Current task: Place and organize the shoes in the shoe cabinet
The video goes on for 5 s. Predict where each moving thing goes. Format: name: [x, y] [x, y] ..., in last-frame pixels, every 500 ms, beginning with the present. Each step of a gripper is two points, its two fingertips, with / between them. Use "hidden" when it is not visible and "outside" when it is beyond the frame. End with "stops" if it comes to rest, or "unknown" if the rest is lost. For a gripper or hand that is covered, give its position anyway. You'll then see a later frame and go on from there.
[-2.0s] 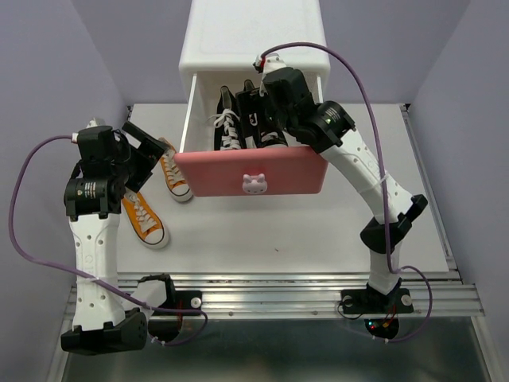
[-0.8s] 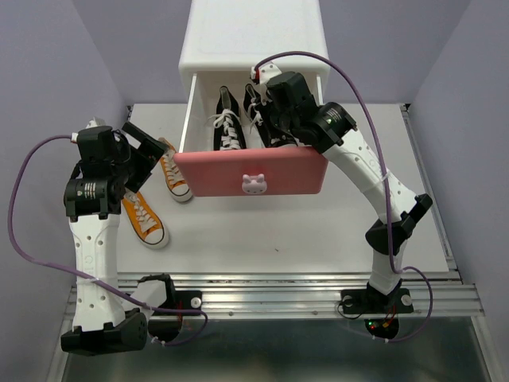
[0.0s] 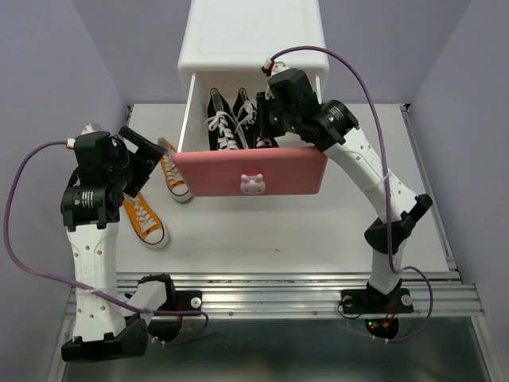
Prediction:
black sneaker: [254, 125] [256, 125] [256, 125] [256, 125] [256, 125] [256, 125] [256, 125] [255, 120] [254, 114] hidden hidden
black sneaker: [224, 127] [225, 127] [225, 127] [225, 127] [225, 127] [225, 127] [225, 127] [223, 121] [221, 112] hidden hidden
dark pink drawer: [251, 135] [253, 135] [253, 135] [253, 135] [253, 135] [253, 135] [253, 135] [252, 131] [253, 116] [257, 100] [257, 100]
robot's left gripper: [147, 174]/[165, 149] [148, 176]/[165, 151] [148, 164]/[165, 140] [148, 163]/[166, 139] [150, 162]/[169, 139] [153, 163]/[171, 140] [149, 156]/[168, 133] [145, 157]/[165, 134] [144, 162]/[163, 139] [146, 166]/[165, 142] [147, 165]/[166, 142]
robot's right gripper: [250, 129]/[254, 128] [244, 116]/[275, 111] [251, 74]/[280, 62] [253, 81]/[279, 67] [233, 105]/[248, 88] [181, 211]/[185, 177] [194, 241]/[210, 204] [182, 196]/[207, 166] [179, 165]/[206, 140] [220, 140]/[246, 123] [219, 135]/[244, 116]

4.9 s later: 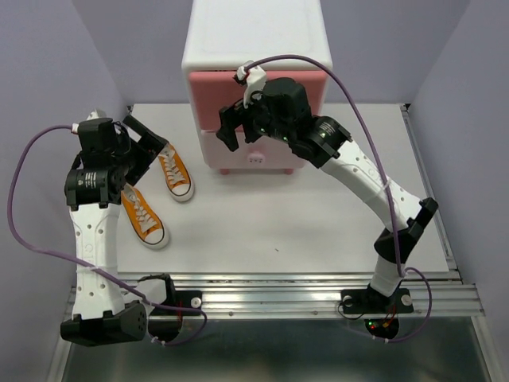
light pink drawer: [255, 147] [255, 147] [255, 147] [255, 147] [255, 147] [255, 147] [256, 162] [250, 177] [260, 185] [265, 189] [264, 189]
robot's left gripper: [147, 165]/[166, 141] [169, 143]/[191, 124] [209, 112]/[231, 97] [209, 114]/[231, 100] [195, 119]/[218, 105] [182, 134]/[205, 119] [190, 133]/[212, 118] [187, 133]/[209, 116] [181, 145]/[203, 128] [179, 154]/[200, 135] [158, 173]/[177, 152]
robot's right gripper: [217, 132]/[242, 114] [250, 151]/[274, 133] [257, 179]/[283, 168] [244, 170]/[273, 168] [241, 155]/[269, 158] [249, 151]/[265, 153] [245, 188]/[262, 187] [234, 229]/[252, 229] [256, 246]/[273, 246] [240, 270]/[269, 262] [238, 202]/[269, 197]

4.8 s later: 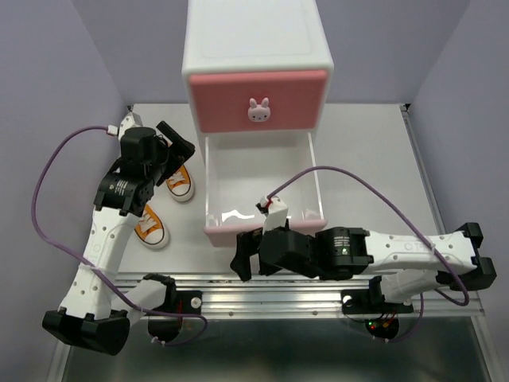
orange sneaker: [175, 170] [175, 170] [176, 170] [173, 167] [167, 157] [190, 155] [240, 165] [261, 181] [276, 187] [287, 188] [290, 186]
robot's left gripper: [170, 165]/[191, 145] [158, 174]/[177, 153] [159, 178]/[177, 161] [170, 164]/[170, 164] [151, 144]/[151, 144] [195, 158]/[196, 158] [249, 169]/[250, 169] [255, 185]/[255, 185] [275, 188]/[276, 188] [286, 189]/[287, 189] [280, 178]/[306, 173]
robot's right gripper: [231, 263]/[260, 251] [278, 139]/[310, 145] [337, 143]/[363, 158] [330, 147]/[355, 163] [329, 151]/[355, 166] [327, 155]/[354, 168] [329, 166]/[355, 180] [331, 168]/[357, 182] [332, 168]/[358, 182] stops

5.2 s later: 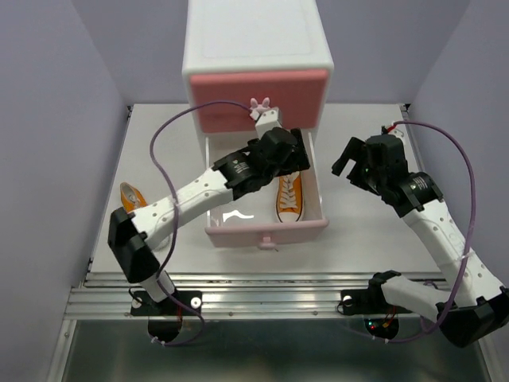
orange sneaker: [144, 216] [144, 216] [144, 216] [144, 216] [145, 214] [158, 149] [208, 151] [239, 173] [248, 185] [256, 189] [263, 186]
robot's left gripper: [277, 161]/[305, 155] [166, 175]/[186, 153] [148, 188]/[163, 163] [132, 214]/[146, 191] [137, 205]/[137, 205] [131, 128]/[131, 128] [200, 133]/[201, 133] [238, 162]/[239, 162] [247, 173]/[249, 173] [255, 180]/[256, 179] [263, 172]/[265, 172]
robot's right gripper: [335, 165]/[361, 178] [331, 165]/[357, 177] [324, 166]/[351, 176] [323, 167]/[351, 176] [323, 166]/[350, 174] [324, 164]/[351, 174] [324, 165]/[352, 174] [327, 167]/[354, 177] [328, 169]/[355, 179] [330, 169]/[357, 180] [332, 169]/[360, 179]

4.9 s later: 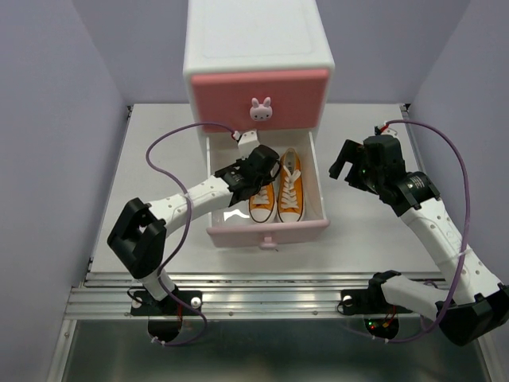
robot's left gripper: [263, 172]/[264, 172] [263, 175]/[265, 174] [267, 174]/[269, 173] [268, 175]/[270, 174] [261, 180]/[280, 169] [260, 162]/[283, 146] [225, 155]/[250, 135] [177, 174]/[198, 149] [178, 161]/[202, 138] [155, 134]/[180, 109] [156, 103]/[182, 79]
robot's right gripper: [332, 169]/[359, 179] [333, 168]/[361, 178] [334, 167]/[362, 178] [335, 167]/[362, 178] [336, 166]/[363, 178] [337, 166]/[364, 178] [340, 170]/[367, 182] [340, 172]/[368, 184] [341, 148]/[371, 148] [327, 170]/[351, 164] [244, 243]/[266, 218]

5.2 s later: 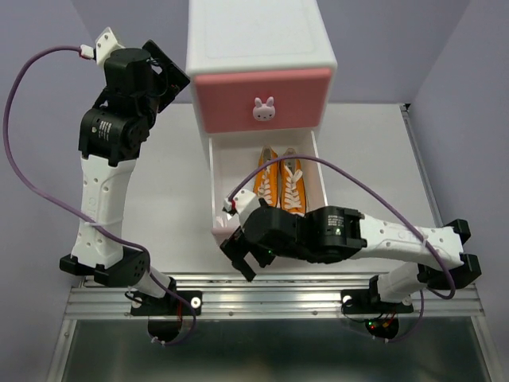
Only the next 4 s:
orange sneaker: [293, 185] [293, 185] [293, 185] [293, 185] [291, 178] [285, 149] hidden hidden hidden
orange sneaker: [266, 185] [266, 185] [266, 185] [266, 185] [263, 179] [260, 149] hidden hidden hidden
dark pink drawer: [263, 99] [263, 99] [263, 99] [263, 99] [263, 99] [261, 99] [254, 96] stops
light pink drawer: [270, 188] [270, 188] [270, 188] [270, 188] [266, 183] [262, 163] [254, 147] stops
robot's left gripper: [154, 95]/[180, 71] [165, 69]/[192, 49] [175, 62]/[201, 44] [177, 63]/[203, 45] [177, 63]/[203, 45] [178, 64]/[203, 45] [178, 65]/[202, 45] [170, 69]/[194, 47] [97, 156]/[116, 130]
robot's right gripper: [232, 263]/[255, 234] [246, 270]/[275, 255] [268, 258]/[300, 257] [260, 241]/[289, 241] [257, 236]/[275, 234] [253, 191]/[272, 191] [239, 149]/[265, 149] [277, 143]/[305, 150] [318, 167]/[346, 178]

